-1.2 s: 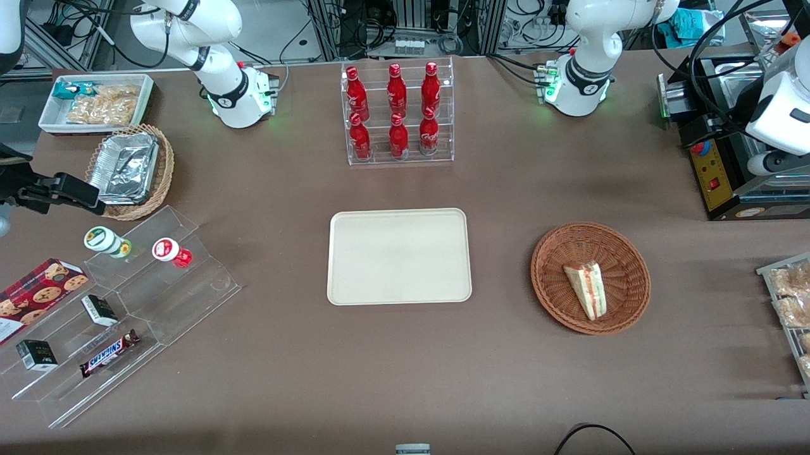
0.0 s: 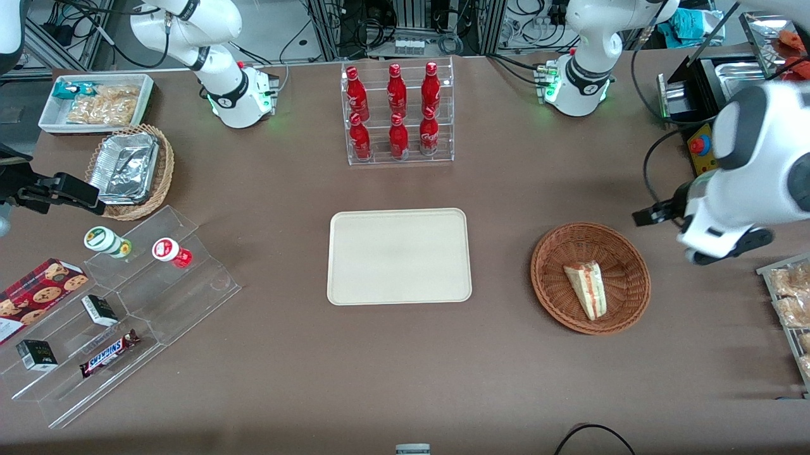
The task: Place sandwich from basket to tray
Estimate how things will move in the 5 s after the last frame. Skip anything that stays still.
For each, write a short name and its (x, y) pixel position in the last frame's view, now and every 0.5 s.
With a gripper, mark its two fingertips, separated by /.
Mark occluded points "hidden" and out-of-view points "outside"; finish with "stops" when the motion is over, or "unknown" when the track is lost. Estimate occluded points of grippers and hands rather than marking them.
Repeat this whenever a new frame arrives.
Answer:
wrapped triangular sandwich: (587, 289) (587, 289) (587, 289) (587, 289) (580, 278) (558, 256) (464, 247) (404, 246) (395, 243) stops
gripper: (638, 217)/(680, 202) (604, 255)/(638, 238) (595, 275)/(626, 256) (577, 285)/(607, 267) (576, 290)/(594, 278) (556, 249)/(566, 243) (445, 232)/(455, 229) (396, 230)/(405, 230) (394, 232)/(403, 232) (393, 241)/(405, 241) (406, 230)/(444, 228)

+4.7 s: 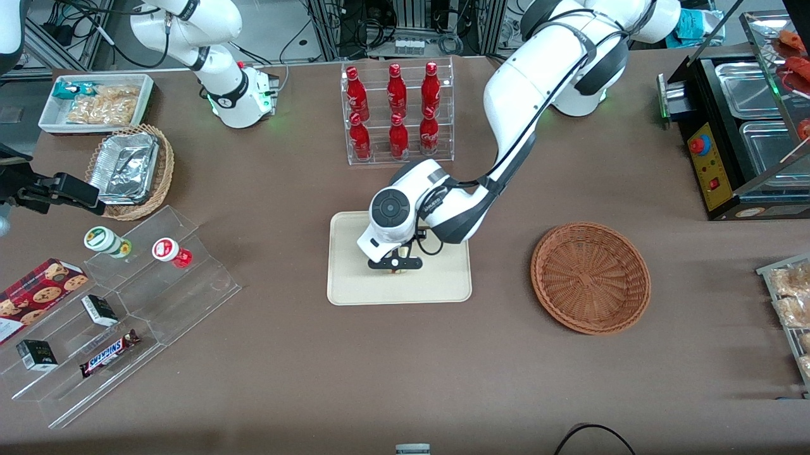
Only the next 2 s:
gripper: (389, 240)/(410, 240) (444, 221)/(485, 217) (578, 202)/(626, 197) (643, 180)/(696, 172) (673, 163)/(726, 152)

